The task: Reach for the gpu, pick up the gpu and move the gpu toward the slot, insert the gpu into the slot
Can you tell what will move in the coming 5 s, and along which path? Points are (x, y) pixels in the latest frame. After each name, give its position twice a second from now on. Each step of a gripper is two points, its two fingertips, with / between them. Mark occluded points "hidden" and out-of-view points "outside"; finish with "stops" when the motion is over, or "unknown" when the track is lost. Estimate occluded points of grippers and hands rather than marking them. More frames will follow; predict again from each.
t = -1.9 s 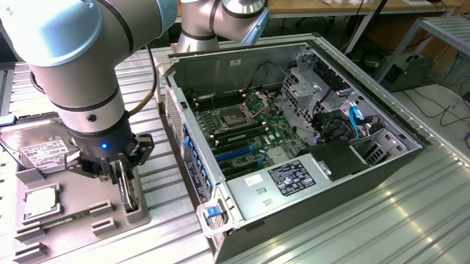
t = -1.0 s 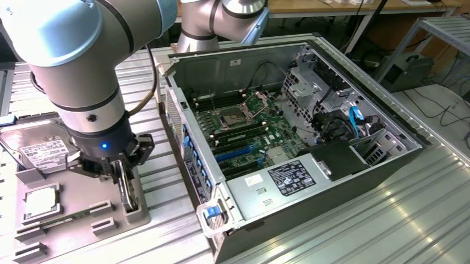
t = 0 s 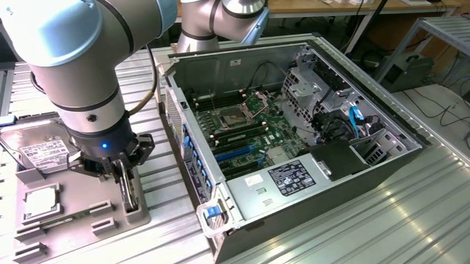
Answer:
graphics card: (127, 185) (127, 184) (126, 184) (126, 183) (125, 182) (124, 181) (123, 179) (122, 178) (122, 176) stops
gripper: (129, 176)/(119, 179) (129, 176)/(119, 179) (128, 175)/(118, 178) (127, 173)/(117, 176) (127, 172)/(117, 175) (126, 170)/(116, 173) (126, 169)/(116, 172) (125, 167)/(115, 170) (125, 166)/(114, 169) stops

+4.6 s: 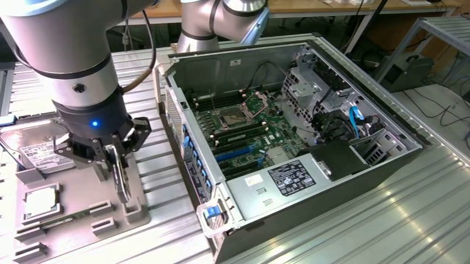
graphics card: (120, 175) (120, 174) (120, 173) (119, 172) (119, 171) (118, 170) (118, 169) (117, 168) stops
gripper: (124, 164)/(113, 167) (124, 163)/(113, 166) (123, 162)/(113, 165) (123, 162)/(112, 165) (123, 161)/(112, 164) (123, 160)/(112, 163) (122, 158)/(111, 161) (122, 157)/(111, 160) stops

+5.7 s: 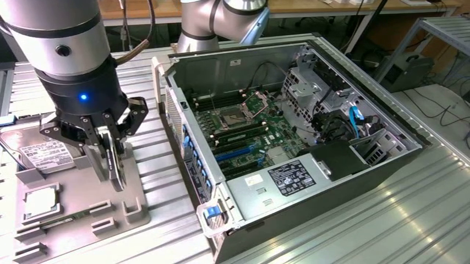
graphics card: (114, 161) (111, 155) (109, 150) (107, 146) (106, 142) (105, 141) (105, 140) (105, 139) (105, 138) stops
gripper: (120, 152)/(108, 154) (117, 145)/(105, 148) (115, 140)/(103, 143) (114, 136)/(102, 139) (113, 133)/(100, 136) (113, 132)/(100, 135) (112, 131)/(99, 134) (112, 130)/(99, 133) stops

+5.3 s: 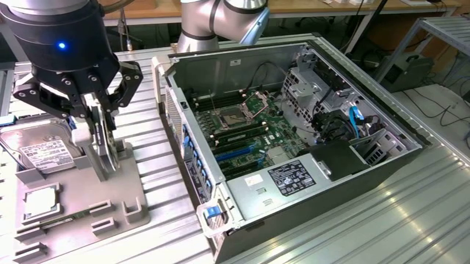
graphics card: (104, 135) (103, 133) (102, 132) (102, 131) (101, 129) (101, 128) (100, 126) (100, 125) (99, 123) (99, 122) (98, 119)
gripper: (110, 126)/(97, 129) (110, 125)/(97, 128) (110, 124)/(96, 127) (109, 123)/(96, 125) (109, 121)/(95, 124) (108, 120)/(95, 123) (108, 119)/(94, 122) (107, 118)/(93, 120) (107, 116)/(93, 119) stops

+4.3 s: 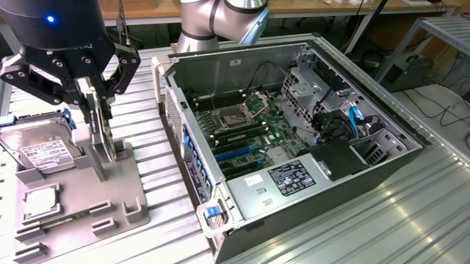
graphics card: (99, 122) (98, 120) (98, 118) (97, 115) (96, 113) (96, 111) (95, 108) (95, 107) stops
gripper: (107, 115)/(92, 118) (106, 113)/(92, 116) (105, 112)/(91, 114) (105, 110)/(90, 113) (104, 108)/(89, 111) (103, 105)/(88, 108) (102, 103)/(87, 106) (102, 101)/(87, 104) stops

